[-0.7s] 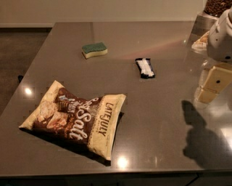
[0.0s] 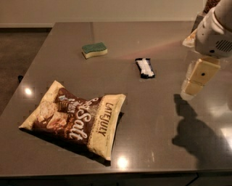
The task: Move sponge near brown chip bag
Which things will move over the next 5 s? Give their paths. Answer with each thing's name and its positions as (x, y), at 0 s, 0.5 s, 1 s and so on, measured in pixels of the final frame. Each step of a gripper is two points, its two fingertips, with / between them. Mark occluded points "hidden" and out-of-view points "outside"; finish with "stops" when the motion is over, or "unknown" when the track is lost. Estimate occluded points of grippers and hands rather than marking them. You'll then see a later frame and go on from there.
robot gripper: (186, 97)/(185, 44) (165, 87)/(173, 41) (144, 78)/(161, 38) (129, 71)/(153, 36) (128, 69)/(153, 35) (118, 64)/(141, 34) (108, 59)/(129, 34) (100, 56)/(120, 34) (94, 57)/(113, 37) (89, 58)/(107, 40) (87, 57)/(99, 43)

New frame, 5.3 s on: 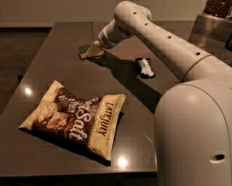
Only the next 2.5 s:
green and yellow sponge: (91, 51) (90, 52) (88, 59) (86, 69) (82, 76) (85, 80)
robot gripper: (86, 56)/(93, 45) (86, 57)/(92, 46) (84, 65)/(90, 53) (82, 75)/(88, 62) (80, 82)/(86, 68) (80, 83)/(93, 67)

